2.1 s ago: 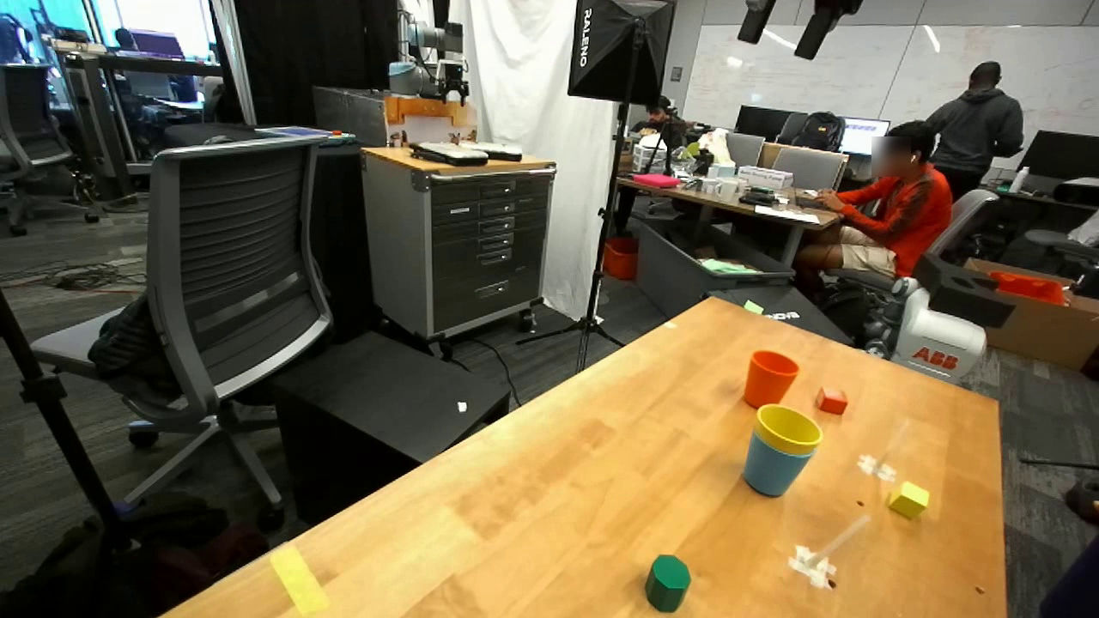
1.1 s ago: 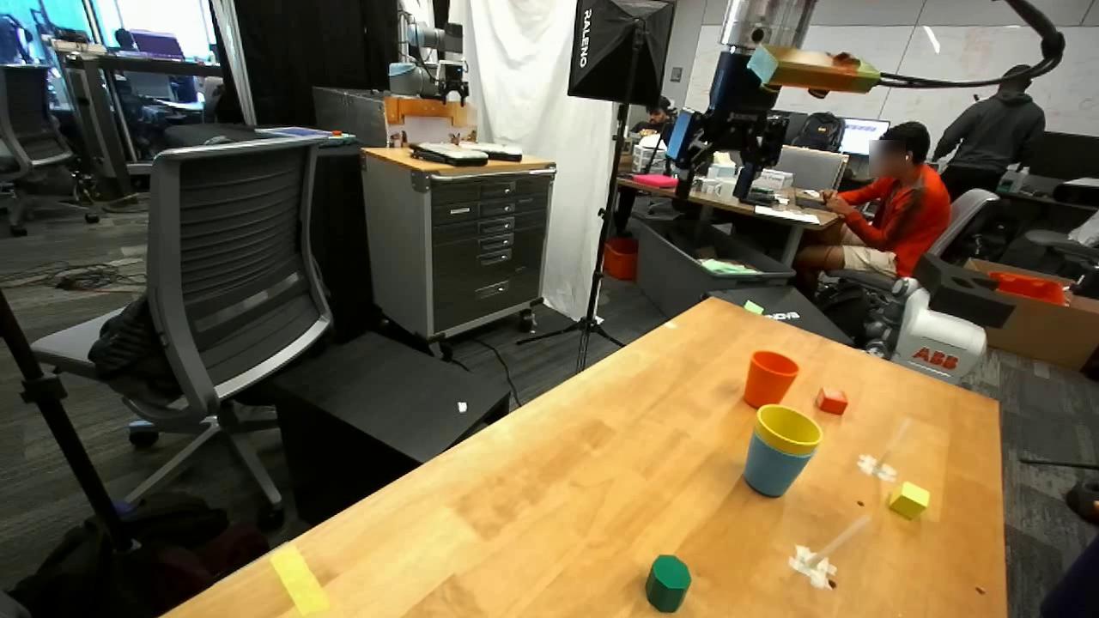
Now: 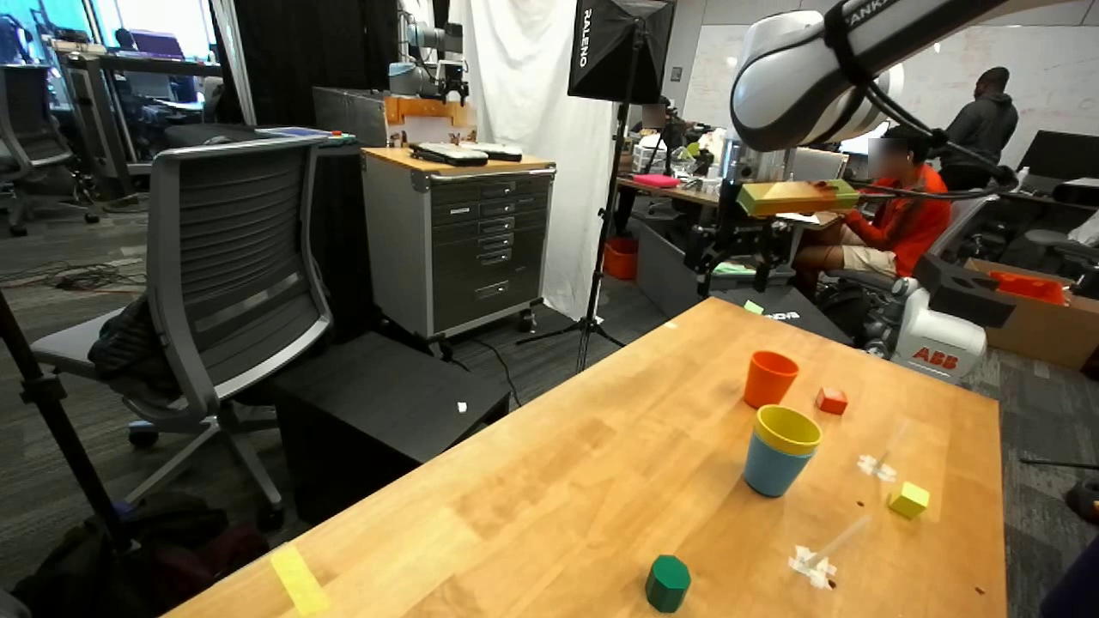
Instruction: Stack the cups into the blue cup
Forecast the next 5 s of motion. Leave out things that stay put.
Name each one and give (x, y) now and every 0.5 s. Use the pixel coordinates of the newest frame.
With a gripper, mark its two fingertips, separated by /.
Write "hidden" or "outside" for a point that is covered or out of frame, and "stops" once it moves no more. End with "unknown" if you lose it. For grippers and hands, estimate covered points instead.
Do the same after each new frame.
orange cup: (769, 379) (769, 379) (769, 379) (769, 379) (768, 379) (768, 379) (757, 377) (747, 356) (745, 326) (729, 318) (743, 330)
gripper: (759, 291)/(706, 296) (751, 313)/(700, 318) (753, 335)/(702, 341) (761, 353)/(712, 359) (765, 364)/(716, 370) (759, 380)/(717, 386) (742, 384)/(729, 386) (731, 360)/(729, 360) (726, 331)/(724, 331) (709, 324)/(706, 325) (719, 340)/(717, 342)

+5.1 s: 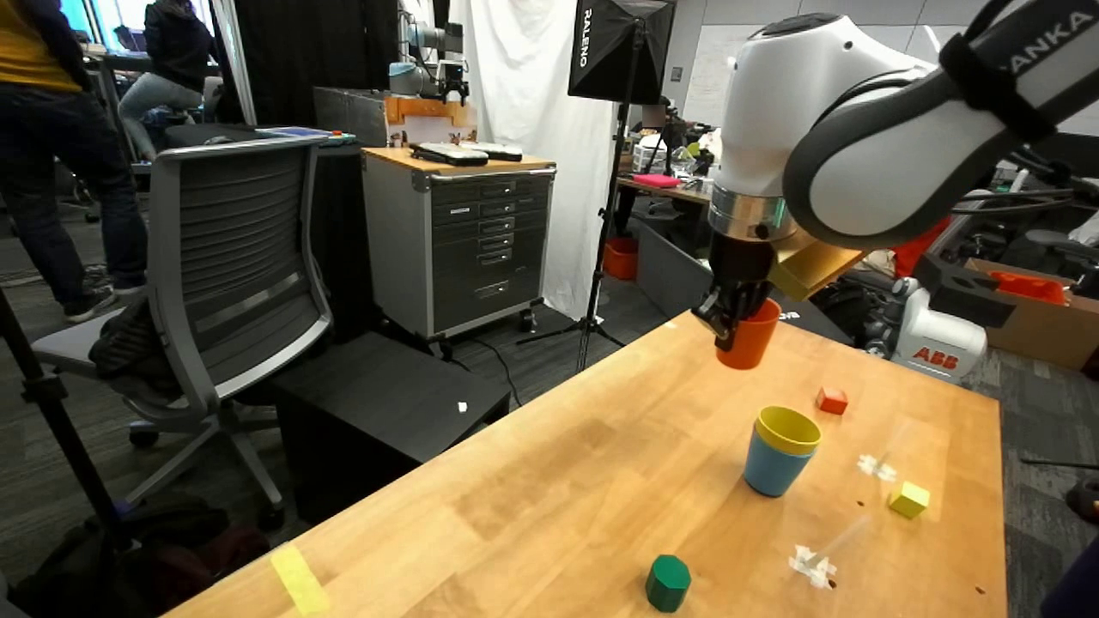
orange cup: (747, 333) (760, 348) (756, 364) (761, 365) (774, 372) (789, 380) (795, 386) (799, 392) (803, 397) (795, 402) (785, 405)
gripper: (727, 345)/(725, 347) (744, 365)/(743, 367) (746, 388)/(745, 391) (751, 389)/(750, 392) (765, 396)/(764, 399) (786, 410)/(786, 413) (801, 412)/(801, 415) (805, 416)/(805, 420) (806, 427)/(805, 431) (797, 434)/(797, 438) (783, 435)/(782, 439)

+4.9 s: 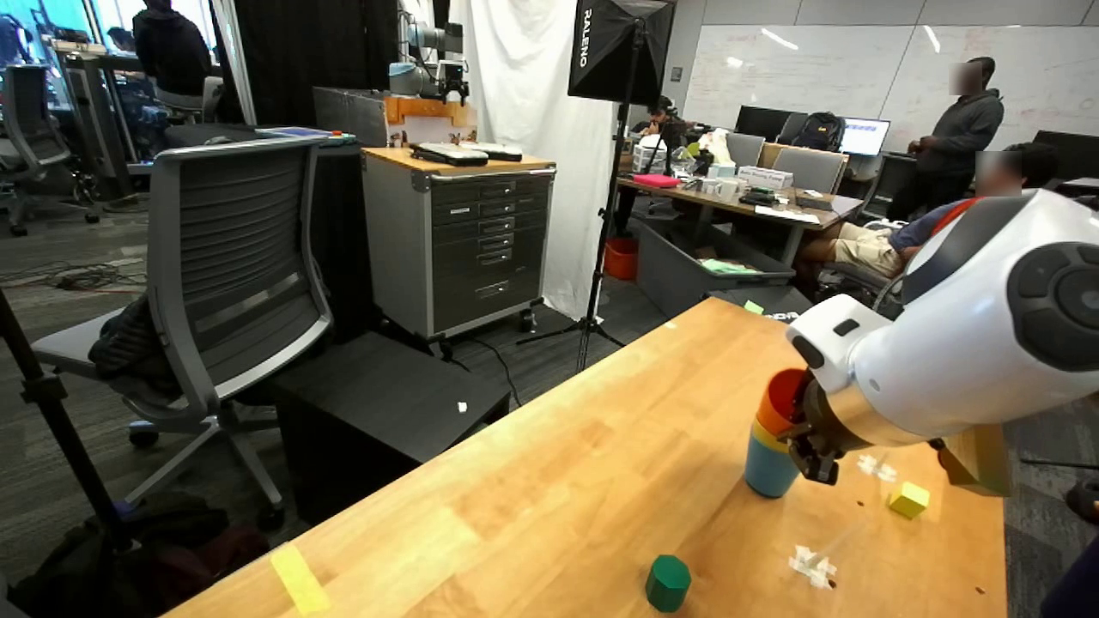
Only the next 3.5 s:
gripper: (786, 435)/(786, 438) (777, 432)/(777, 435) (777, 415)/(775, 448) (783, 388)/(777, 455) (800, 313)/(783, 368) (832, 274)/(804, 312) (817, 297)/(779, 321) (820, 180)/(777, 182)

